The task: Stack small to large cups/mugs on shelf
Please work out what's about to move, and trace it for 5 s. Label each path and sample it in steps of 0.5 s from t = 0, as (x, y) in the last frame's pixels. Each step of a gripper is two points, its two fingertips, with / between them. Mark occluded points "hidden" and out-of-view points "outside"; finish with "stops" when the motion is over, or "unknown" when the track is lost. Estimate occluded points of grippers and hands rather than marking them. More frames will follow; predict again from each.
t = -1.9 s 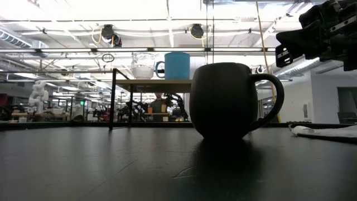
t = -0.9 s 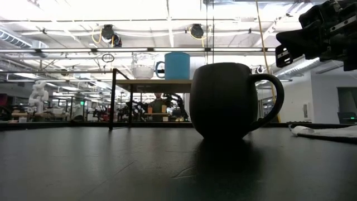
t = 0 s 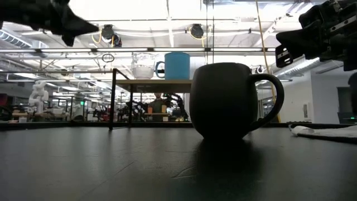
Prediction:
left gripper: (99, 28)/(98, 30) (96, 44)/(95, 46) (94, 52)/(93, 54) (93, 53)/(92, 55) stops
right gripper: (277, 36)/(278, 65) (277, 35)/(278, 65) (277, 35)/(278, 65) (277, 34)/(278, 64) (262, 26)/(273, 50) (253, 32)/(259, 50) (246, 40)/(244, 53) (239, 48)/(231, 57) (234, 52)/(228, 63) (229, 55)/(225, 68) (226, 61)/(223, 74)

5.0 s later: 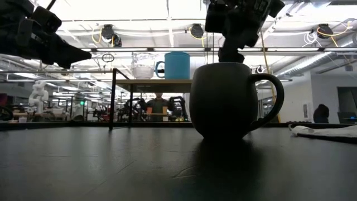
black rounded mug: (228, 101) (228, 101) (228, 101) (231, 96) (230, 74) (224, 38) (251, 32) (272, 29) (272, 48) (252, 53) (242, 50)
left gripper: (91, 55)/(90, 57) (90, 51)/(89, 54) (90, 51)/(89, 54) (90, 51)/(89, 54) (90, 52)/(89, 54) (89, 54)/(88, 56) (89, 49)/(87, 51) stops
right gripper: (226, 61)/(223, 74) (227, 68)/(224, 79) (232, 80)/(229, 85) (231, 78)/(229, 82) (230, 66)/(228, 70) (225, 29)/(224, 34) (257, 22)/(255, 26) (281, 17)/(279, 22) (281, 39)/(279, 43) (262, 46)/(260, 49) (252, 45)/(251, 48)

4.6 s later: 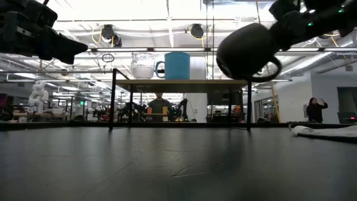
black rounded mug: (247, 53) (241, 49) (235, 45) (230, 40) (226, 34) (225, 38) (224, 48) (221, 55) (226, 57) (216, 56) (214, 57)
left gripper: (88, 47)/(87, 49) (88, 48)/(87, 50) (88, 48)/(87, 50) (88, 49)/(86, 51) (88, 49)/(86, 51) (87, 51)/(86, 53) (86, 52)/(85, 54) (86, 52)/(85, 55) (86, 52)/(85, 55) (86, 55)/(85, 57) (85, 59)/(84, 61)
right gripper: (257, 46)/(255, 50) (251, 44)/(250, 48) (246, 42)/(245, 46) (241, 38)/(240, 41) (235, 30)/(236, 33) (232, 34)/(232, 37) (229, 42)/(229, 45) (225, 49)/(225, 51) (227, 50)/(227, 52) (218, 49)/(218, 51) (214, 49)/(214, 51)

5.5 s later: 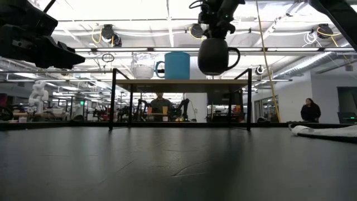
black rounded mug: (215, 56) (217, 58) (213, 60) (213, 61) (212, 61) stops
right gripper: (214, 49)/(214, 51) (215, 50)/(215, 52) (211, 52)/(211, 54) (211, 53)/(211, 55) (210, 52)/(210, 55) (209, 55)/(209, 58) (208, 55)/(208, 58) (208, 55)/(208, 58) (208, 54)/(206, 57) (209, 52)/(204, 57) (208, 45)/(202, 51)

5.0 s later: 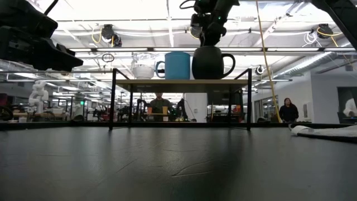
left gripper: (84, 61)/(83, 64) (84, 61)/(83, 64) (84, 61)/(83, 64) (84, 61)/(83, 64) (84, 61)/(83, 64) (84, 61)/(83, 63) (84, 61)/(83, 63) (84, 61)/(83, 63) (84, 61)/(83, 63) (84, 59)/(83, 62) (84, 54)/(83, 56)
right gripper: (208, 45)/(202, 51) (207, 42)/(202, 49) (207, 42)/(202, 49) (214, 2)/(209, 9) outside outside (233, 16)/(234, 17) (247, 25)/(248, 27) (262, 37)/(263, 39) (266, 51)/(267, 53) (264, 58)/(266, 60)

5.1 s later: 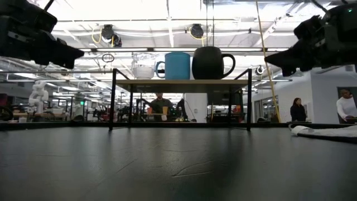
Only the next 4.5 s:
left gripper: (84, 52)/(83, 55) (89, 58)/(88, 60) (89, 50)/(87, 54) (86, 51)/(85, 54) (86, 56)/(85, 59) (79, 26)/(77, 55) (84, 35)/(76, 61) (84, 37)/(77, 61) (84, 35)/(77, 60) (87, 36)/(76, 61)
right gripper: (264, 58)/(265, 60) (260, 63)/(261, 65) (269, 44)/(273, 49) (282, 72)/(282, 60) (282, 69)/(282, 59) (285, 38)/(283, 64) (280, 41)/(283, 66) stops

